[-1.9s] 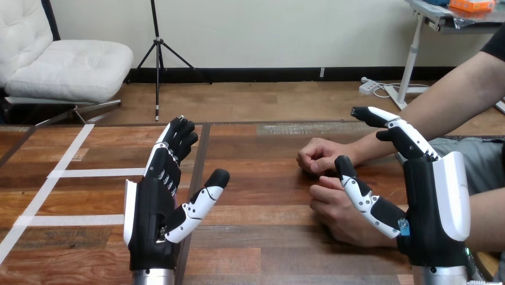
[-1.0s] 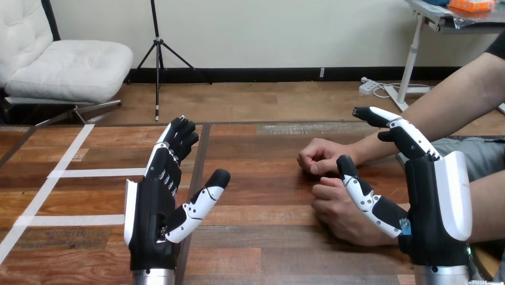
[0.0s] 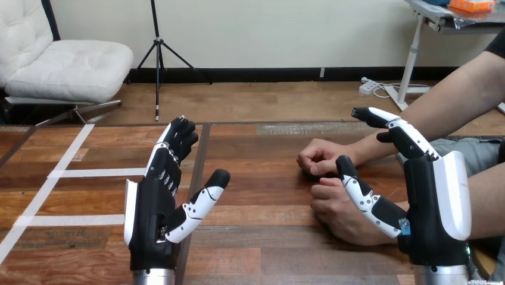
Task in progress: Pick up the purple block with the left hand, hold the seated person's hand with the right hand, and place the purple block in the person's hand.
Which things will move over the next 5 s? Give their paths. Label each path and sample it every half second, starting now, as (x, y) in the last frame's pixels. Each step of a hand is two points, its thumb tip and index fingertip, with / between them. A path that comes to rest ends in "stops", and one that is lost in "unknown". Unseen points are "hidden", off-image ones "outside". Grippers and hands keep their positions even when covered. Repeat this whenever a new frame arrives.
left robot hand: (224, 172)/(183, 118) (224, 172)/(182, 117) (225, 168)/(179, 104) (223, 165)/(173, 92) (207, 166)/(163, 91) (198, 180)/(167, 109) (202, 201)/(181, 128) (210, 210)/(195, 141) (210, 204)/(196, 135) (208, 202)/(193, 131) (205, 196)/(187, 124)

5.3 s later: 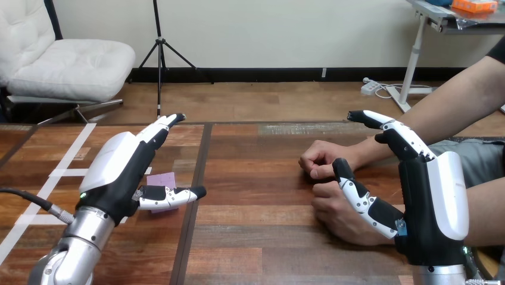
left robot hand: (204, 191)/(183, 117) (204, 199)/(187, 125) (205, 205)/(191, 132) (206, 203)/(191, 134) (206, 206)/(190, 137) (204, 205)/(189, 138) (202, 204)/(187, 138) (196, 203)/(180, 139) (191, 206)/(176, 143) (190, 208)/(175, 148) (191, 208)/(175, 149)

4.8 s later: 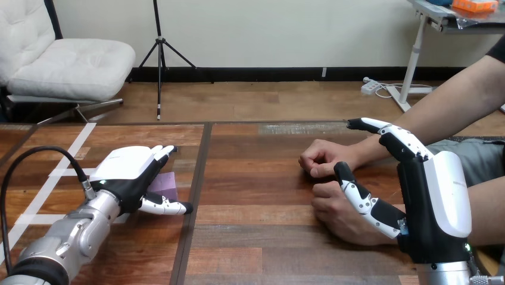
left robot hand: (191, 208)/(176, 149) (190, 209)/(174, 150) (194, 207)/(177, 148) (199, 206)/(180, 149) (203, 209)/(183, 153) (206, 213)/(187, 157) (205, 216)/(188, 161) (200, 217)/(185, 162) (188, 212)/(184, 164) (182, 209)/(178, 176) (182, 208)/(175, 182)

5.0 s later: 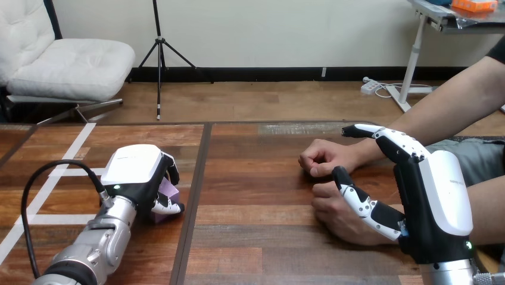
purple block: (162, 198) (162, 199) (163, 199) (168, 197) (173, 194) (175, 192) (176, 194) (179, 188) (186, 185) (194, 181) (200, 179)
left robot hand: (182, 208)/(175, 182) (184, 208)/(176, 182) (185, 207)/(178, 182) (191, 204)/(182, 179) (196, 200)/(186, 174) (197, 196)/(187, 170) (200, 198)/(189, 172) (204, 191)/(189, 166) (211, 187)/(197, 161) (220, 183)/(206, 156) (226, 179)/(211, 153)
right robot hand: (336, 169)/(342, 131) (337, 171)/(342, 134) (336, 173)/(342, 135) (336, 173)/(342, 135) (336, 173)/(342, 135) (336, 174)/(342, 135) (336, 174)/(342, 135) (336, 175)/(343, 135) (342, 178)/(352, 133) (353, 185)/(365, 131) (369, 209)/(383, 139)

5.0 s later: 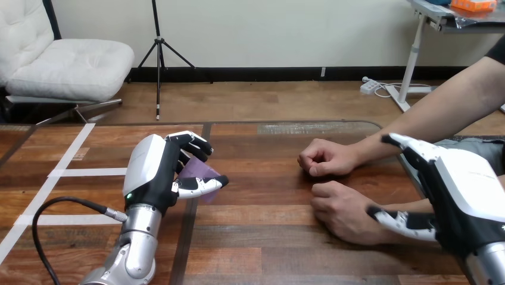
purple block: (200, 179) (203, 175) (204, 171) stops
left robot hand: (226, 179)/(211, 153) (230, 174)/(214, 148) (231, 170)/(215, 144) (234, 168)/(217, 142) stops
right robot hand: (369, 209)/(383, 139) (391, 240)/(396, 161) (406, 255)/(401, 183) (405, 249)/(394, 183) (413, 258)/(396, 197) (410, 264)/(389, 202) (406, 263)/(387, 202) (403, 258)/(387, 201) (406, 255)/(391, 204) (409, 252)/(397, 206) (408, 250)/(398, 206)

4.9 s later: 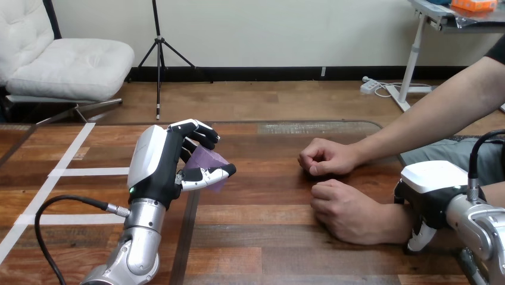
purple block: (207, 168) (207, 168) (207, 168) (207, 168) (207, 168) (207, 168) (208, 169) (212, 170) (216, 170) (222, 170) (228, 170)
left robot hand: (234, 168)/(218, 141) (234, 168)/(218, 141) (234, 168)/(218, 141) (234, 168)/(218, 141) (234, 168)/(218, 141) (234, 168)/(218, 141) (234, 168)/(219, 142) (238, 168)/(222, 142) (242, 168)/(226, 142) (246, 165)/(228, 140) (251, 163)/(232, 139)
right robot hand: (408, 250)/(398, 206) (407, 249)/(398, 205) (406, 248)/(398, 205) (407, 247)/(398, 205) (406, 247)/(397, 205) (405, 250)/(398, 205) (406, 249)/(399, 205) (405, 246)/(400, 205) (405, 244)/(400, 205) (403, 238)/(398, 200) (400, 232)/(397, 195)
human hand (nearer the camera) on the left: (314, 188)/(315, 202) (314, 187)/(315, 201) (315, 187)/(316, 201) (314, 187)/(315, 201) (315, 187)/(315, 201) (316, 186)/(316, 200) (317, 182)/(312, 194) (314, 183)/(306, 194) (310, 185)/(299, 194) (306, 183)/(293, 197) (301, 180)/(286, 200)

